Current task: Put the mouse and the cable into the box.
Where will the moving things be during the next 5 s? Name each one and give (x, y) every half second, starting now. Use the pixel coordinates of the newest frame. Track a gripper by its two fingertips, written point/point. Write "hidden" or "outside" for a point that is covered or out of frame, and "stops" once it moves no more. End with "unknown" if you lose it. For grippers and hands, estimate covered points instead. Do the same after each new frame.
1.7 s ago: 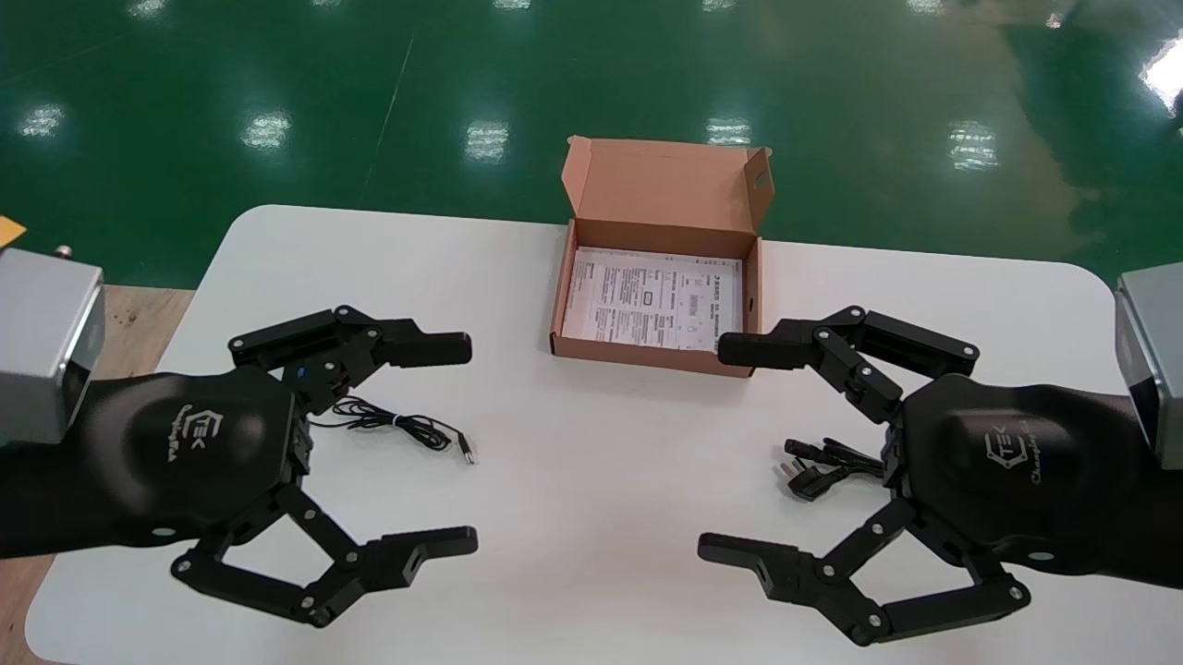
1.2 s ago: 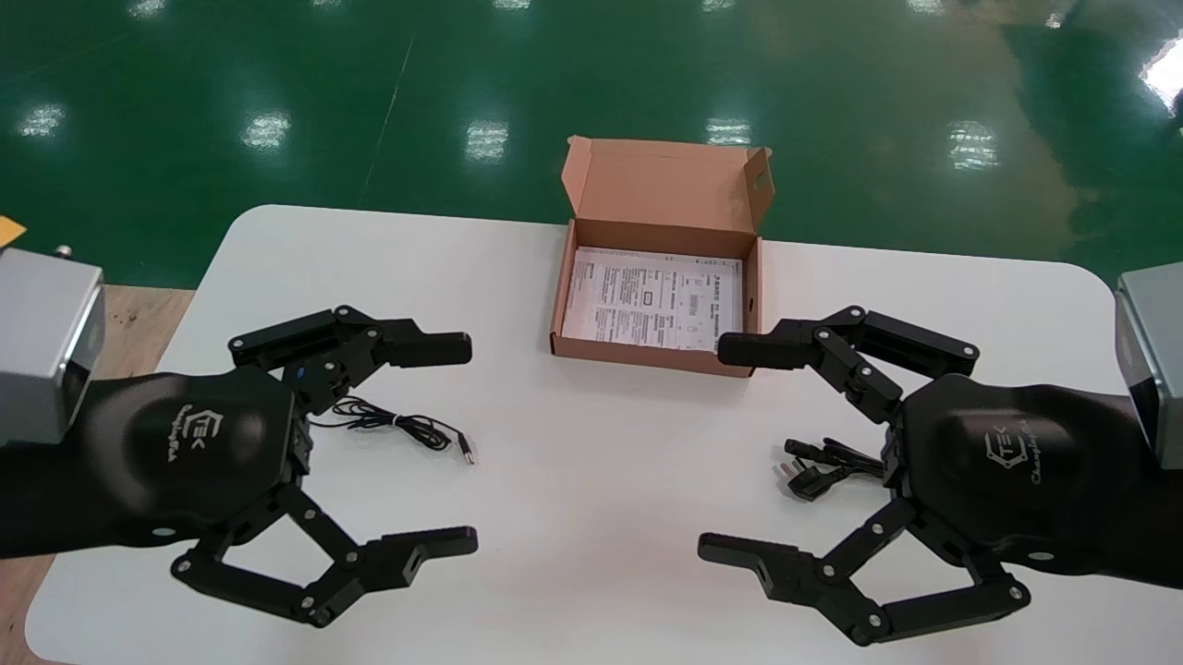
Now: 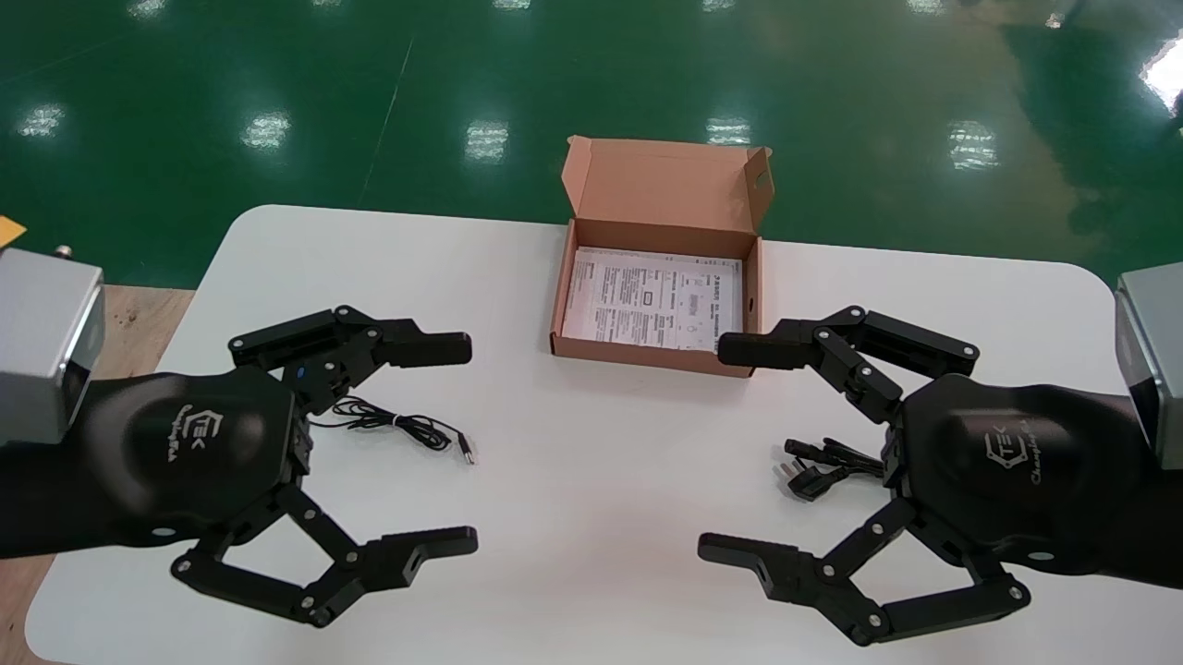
black wired mouse: (316, 355) (316, 355) (316, 355) (316, 355) (316, 355) (316, 355) (316, 355) (317, 355) (318, 357) (320, 358) (370, 249)
black power cable: (885, 480) (885, 480) (885, 480) (885, 480) (885, 480) (885, 480) (885, 480) (884, 476) (882, 470) (880, 463) (808, 406)
robot's left gripper: (455, 538)/(453, 382) (456, 542)/(454, 385) (443, 627)/(461, 492) (379, 512)/(408, 431) (355, 461)/(388, 394) (359, 455)/(392, 389) (364, 456)/(394, 391) (369, 450)/(393, 399) (379, 438)/(390, 415) (396, 392)/(399, 385) (416, 66)/(416, 57)
robot's right gripper: (729, 512)/(741, 362) (729, 512)/(741, 362) (795, 565)/(796, 424) (950, 528)/(942, 432) (952, 527)/(939, 442) (934, 509)/(924, 429) (919, 503)/(912, 426) (917, 496)/(911, 434) (911, 481)/(908, 450) (905, 438)/(905, 428) (821, 235)/(823, 227)

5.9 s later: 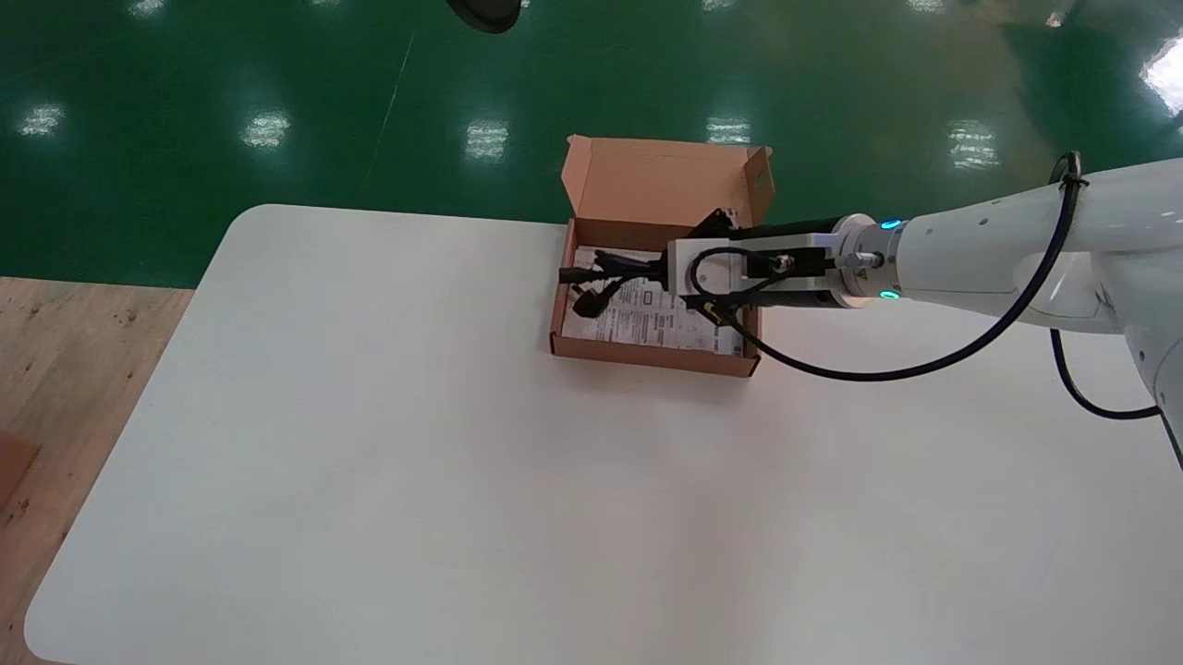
black wired mouse: (484, 4) hidden (574, 141) (669, 265) (651, 281) (632, 297) stops
black power cable: (647, 281) (650, 340) stops
robot's left gripper: outside outside (642, 35)/(643, 26) (703, 185)/(703, 178) (670, 290)/(669, 284) (638, 323)/(636, 316) (645, 336)/(639, 316) (661, 371)/(641, 323) (637, 384)/(607, 312) (566, 415)/(542, 315) (468, 519)/(463, 370)
robot's right gripper: (675, 274)/(674, 267) (674, 300)/(673, 287) (878, 167)/(888, 126) (1177, 185)/outside outside outside outside (1158, 216)/outside (975, 232)/(1026, 144) (832, 308)/(869, 212) (736, 479)/(752, 340)

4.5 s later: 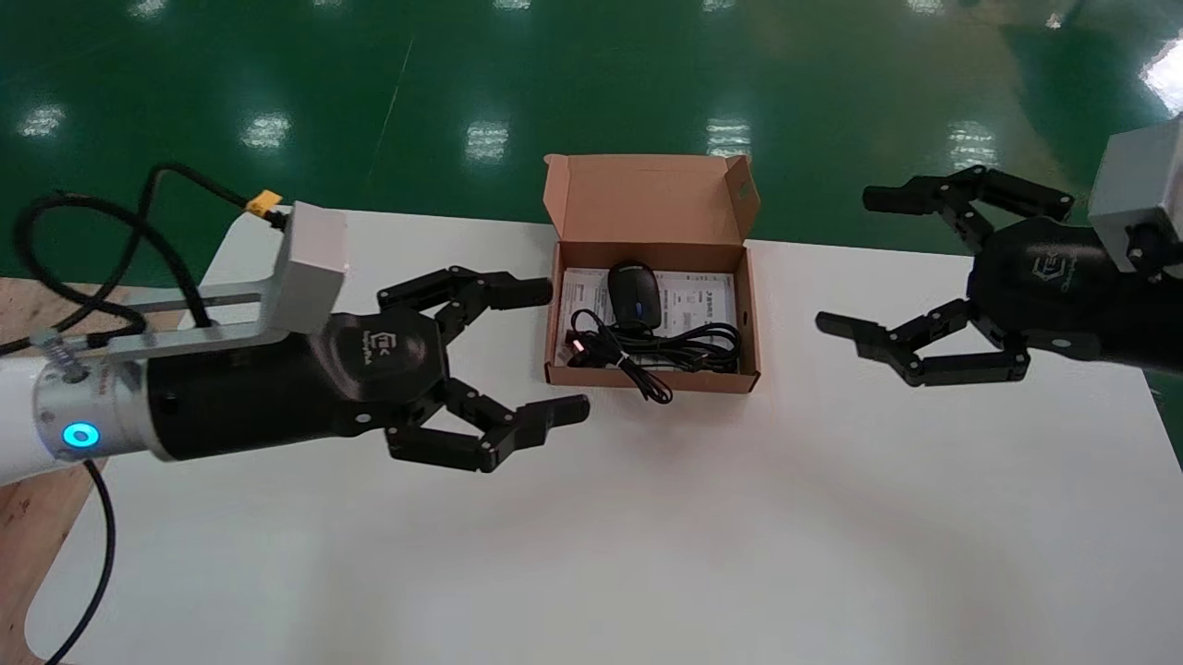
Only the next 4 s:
robot's left gripper: (566, 415)/(542, 315) (468, 519)/(463, 370) (450, 546)/(449, 386) stops
robot's right gripper: (832, 308)/(869, 212) (736, 479)/(752, 340) (724, 543)/(732, 382) (727, 521)/(738, 368) stops

